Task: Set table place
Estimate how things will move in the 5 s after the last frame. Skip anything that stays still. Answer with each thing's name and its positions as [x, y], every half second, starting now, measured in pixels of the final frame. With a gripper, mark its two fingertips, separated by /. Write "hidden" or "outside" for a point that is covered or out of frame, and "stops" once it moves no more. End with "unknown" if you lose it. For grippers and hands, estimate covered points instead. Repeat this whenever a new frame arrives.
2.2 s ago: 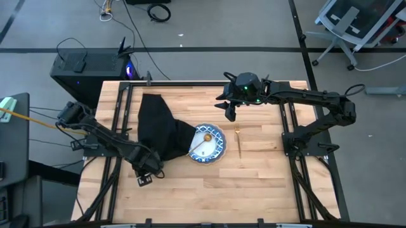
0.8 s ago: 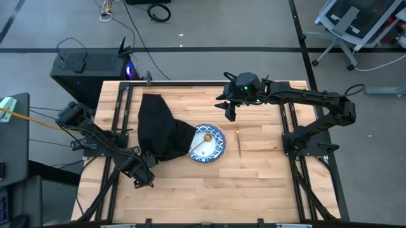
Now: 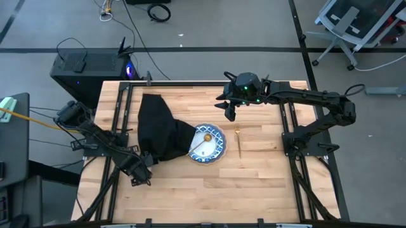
black cloth napkin: [160, 131] [160, 133] [160, 135] [160, 136] [160, 136] [160, 136] [160, 137] [160, 137] [161, 136] [167, 132] [186, 116]
robot's left gripper: [139, 166]/[139, 168] [139, 170]/[139, 170] [130, 158]/[130, 158] [131, 157]/[131, 157] [131, 157]/[131, 157] [133, 156]/[133, 156] [133, 156]/[133, 156] [133, 156]/[133, 156] [133, 155]/[133, 155] [136, 151]/[136, 151] [149, 128]/[149, 128]
robot's right gripper: [215, 106]/[216, 99] [215, 106]/[216, 100] [211, 114]/[212, 108] [200, 129]/[200, 124] [191, 131]/[191, 127] [187, 128]/[190, 125] [189, 131]/[192, 128] [189, 136]/[191, 133] [190, 136]/[190, 135] [193, 110]/[193, 110] [209, 86]/[209, 86]

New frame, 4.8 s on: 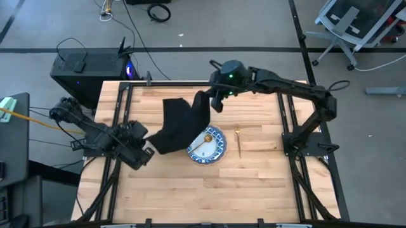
black cloth napkin: [181, 124] [193, 104] [200, 84] [202, 80] [205, 76] [206, 79] [206, 91] [205, 102] [205, 109] stops
robot's left gripper: [144, 140]/[145, 140] [150, 103]/[150, 104] [141, 65]/[141, 65] [145, 52]/[146, 52] [143, 33]/[143, 33] [146, 73]/[146, 73] [156, 108]/[156, 108] [151, 125]/[151, 126] [153, 113]/[153, 114] [156, 105]/[156, 105] [160, 102]/[160, 102]
robot's right gripper: [204, 95]/[204, 95] [219, 73]/[219, 73] [235, 56]/[235, 56] [236, 49]/[236, 49] [244, 39]/[244, 39] [242, 74]/[242, 74] [243, 101]/[243, 101] [244, 116]/[244, 116] [245, 109]/[245, 109] [245, 101]/[245, 101] [244, 98]/[244, 98]

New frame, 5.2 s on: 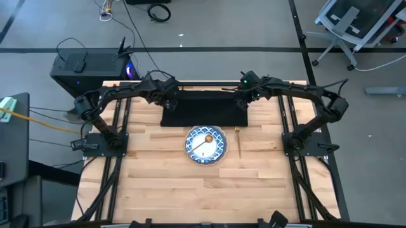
black cloth napkin: [205, 108] [205, 108] [206, 108] [206, 108] [206, 108] [206, 108] [206, 108] [204, 108] [196, 108] [189, 108] [185, 108]
robot's left gripper: [162, 101]/[162, 101] [163, 99]/[163, 99] [163, 96]/[167, 98] [161, 95]/[167, 98] [175, 92]/[180, 97] [183, 89]/[189, 95] [184, 92]/[190, 97] [183, 93]/[188, 98] [181, 92]/[186, 97] [174, 88]/[180, 94] [170, 86]/[176, 91]
robot's right gripper: [244, 97]/[244, 97] [243, 96]/[243, 95] [242, 96]/[244, 94] [247, 95]/[252, 91] [251, 124]/[253, 118] [247, 126]/[247, 120] [247, 128]/[247, 122] [245, 118]/[245, 117] [224, 98]/[224, 98] [198, 94]/[198, 94] [178, 97]/[178, 97]

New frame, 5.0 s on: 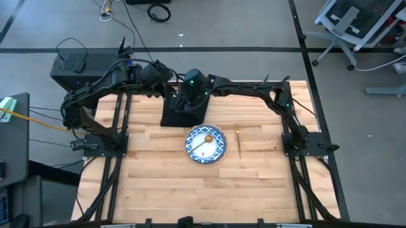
robot's left gripper: [170, 86]/[176, 91] [170, 86]/[176, 91] [170, 86]/[176, 91] [170, 86]/[176, 91] [170, 86]/[176, 91] [151, 93]/[158, 98] [153, 98]/[159, 102] stops
robot's right gripper: [178, 97]/[178, 97] [169, 97]/[169, 97] [166, 97]/[166, 97] [167, 102]/[167, 100] [168, 101]/[168, 96] [194, 105]/[192, 98] [200, 123]/[197, 118] [199, 125]/[196, 121] [198, 126]/[195, 122] [195, 122]/[195, 121] [191, 108]/[191, 108]

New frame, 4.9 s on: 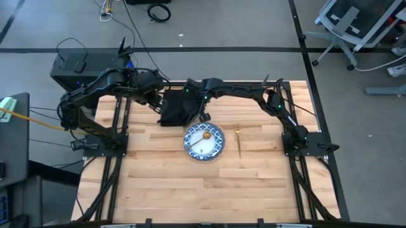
black cloth napkin: [181, 108] [181, 100] [183, 95] [184, 93] [185, 93] [185, 93] [185, 93] [185, 93] [185, 93] [183, 94] [180, 96]
robot's left gripper: [153, 98]/[159, 102] [153, 98]/[159, 102] [153, 98]/[159, 101] [154, 98]/[159, 101] [154, 98]/[159, 101] [163, 92]/[167, 94] [179, 93]/[179, 94] [180, 99]/[180, 99] [170, 97]/[171, 97] [171, 98]/[171, 98] [163, 98]/[163, 98]
robot's right gripper: [192, 113]/[192, 113] [190, 91]/[190, 91] [198, 79]/[198, 79] [199, 82]/[200, 81] [199, 82]/[201, 78] [212, 67]/[212, 67] [220, 62]/[220, 62] stops

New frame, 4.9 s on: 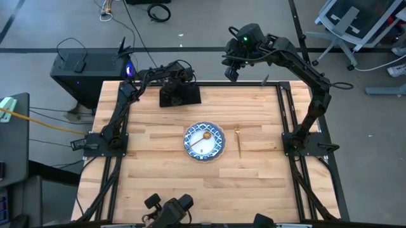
black cloth napkin: [180, 96] [180, 96] [180, 96] [180, 96] [176, 97] [157, 97] stops
robot's left gripper: [164, 98]/[164, 98] [170, 89]/[170, 89] [181, 93]/[181, 93] [193, 89]/[193, 89] [184, 103]/[184, 103] [168, 102]/[168, 102] [168, 92]/[168, 92] [166, 75]/[166, 75] [151, 83]/[151, 83] [167, 97]/[167, 97] [173, 91]/[173, 92]
robot's right gripper: [222, 63]/[222, 63] [222, 63]/[222, 63] [222, 63]/[222, 63] [222, 63]/[222, 63] [222, 63]/[222, 63] [222, 63]/[222, 63] [223, 63]/[223, 63] [244, 51]/[244, 51] [260, 70]/[260, 70] [263, 93]/[263, 93] [269, 106]/[269, 106]

